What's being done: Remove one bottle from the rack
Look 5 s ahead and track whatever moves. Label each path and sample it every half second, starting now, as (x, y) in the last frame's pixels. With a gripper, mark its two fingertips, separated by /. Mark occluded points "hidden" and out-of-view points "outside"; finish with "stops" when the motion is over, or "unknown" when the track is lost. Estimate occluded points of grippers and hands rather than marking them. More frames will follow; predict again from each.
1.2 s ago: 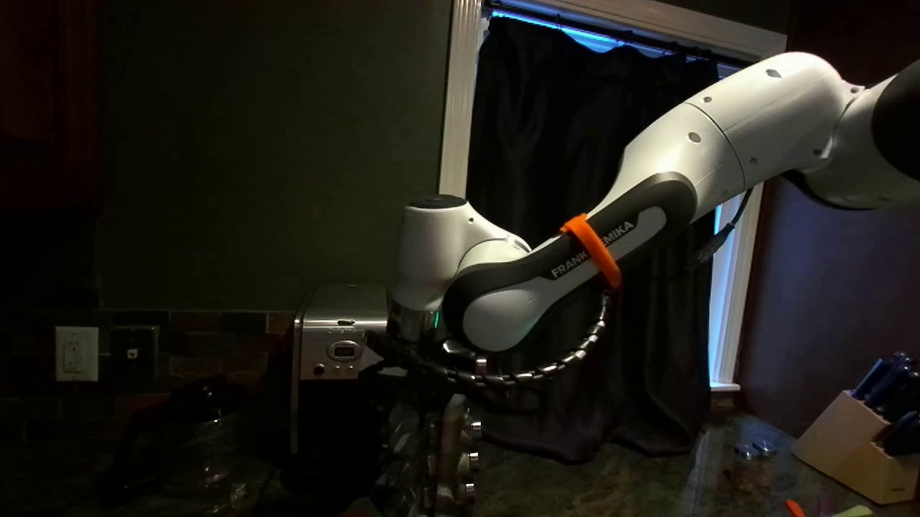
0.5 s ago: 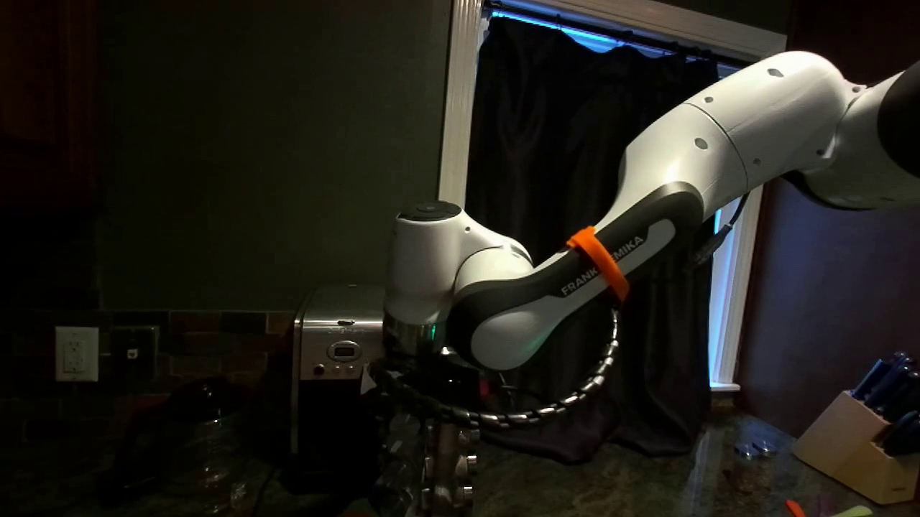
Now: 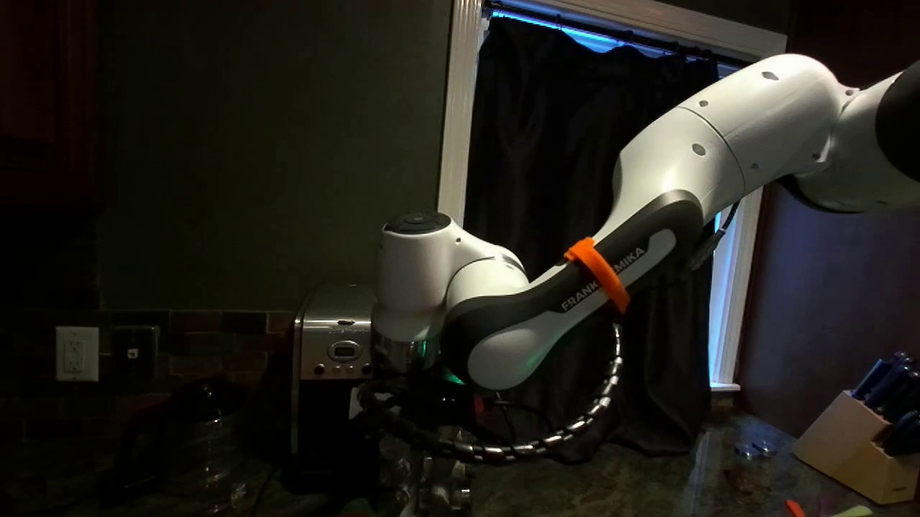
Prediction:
glass spice bottle with silver cap: (411, 419) (407, 433) (433, 449) (487, 467) (531, 485) (562, 501) (566, 506) (577, 503) (587, 501) (586, 500) (571, 501)
gripper: (410, 442)/(380, 444) (404, 431)/(373, 430) (443, 471)/(409, 473) (510, 499)/(477, 503) (549, 512)/(516, 516) outside outside outside outside outside outside

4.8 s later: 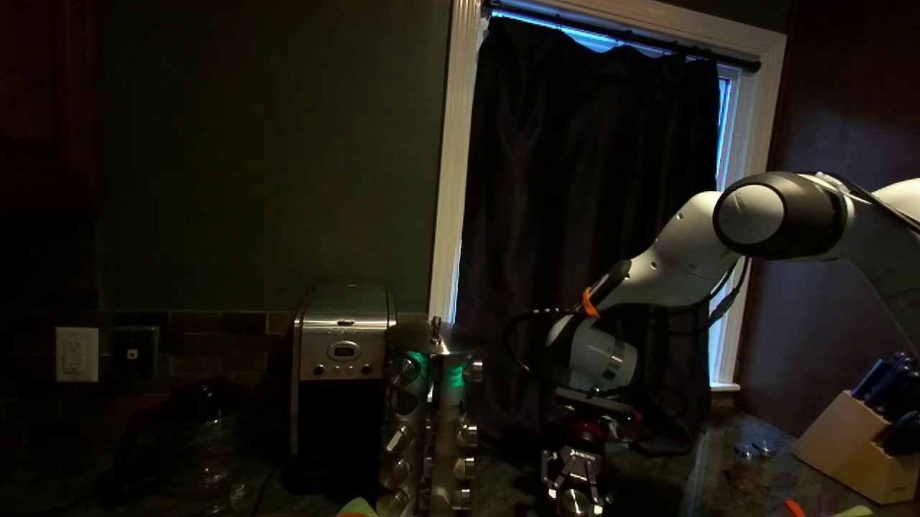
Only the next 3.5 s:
gripper: outside outside/(555, 513) outside/(552, 501) (583, 513)/(539, 486) (580, 470)/(532, 453) (604, 414)/(556, 412) (596, 357)/(551, 358) (589, 348)/(544, 347)

